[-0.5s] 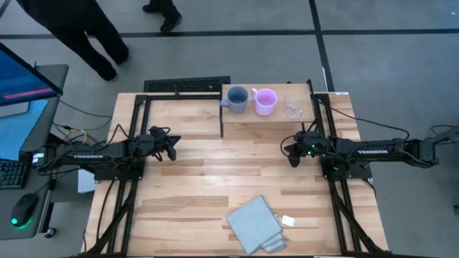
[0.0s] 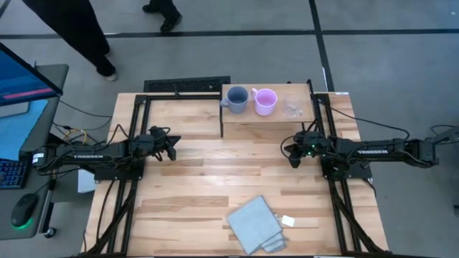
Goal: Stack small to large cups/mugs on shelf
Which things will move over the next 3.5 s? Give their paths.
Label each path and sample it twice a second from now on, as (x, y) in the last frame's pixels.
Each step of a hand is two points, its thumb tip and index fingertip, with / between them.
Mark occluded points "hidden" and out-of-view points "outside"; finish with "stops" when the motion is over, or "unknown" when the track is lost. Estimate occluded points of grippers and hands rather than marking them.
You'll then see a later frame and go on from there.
human hand: outside outside outside outside (9, 206)/(20, 194) (9, 208)/(18, 198) (9, 210)/(17, 202) (9, 211)/(16, 204)

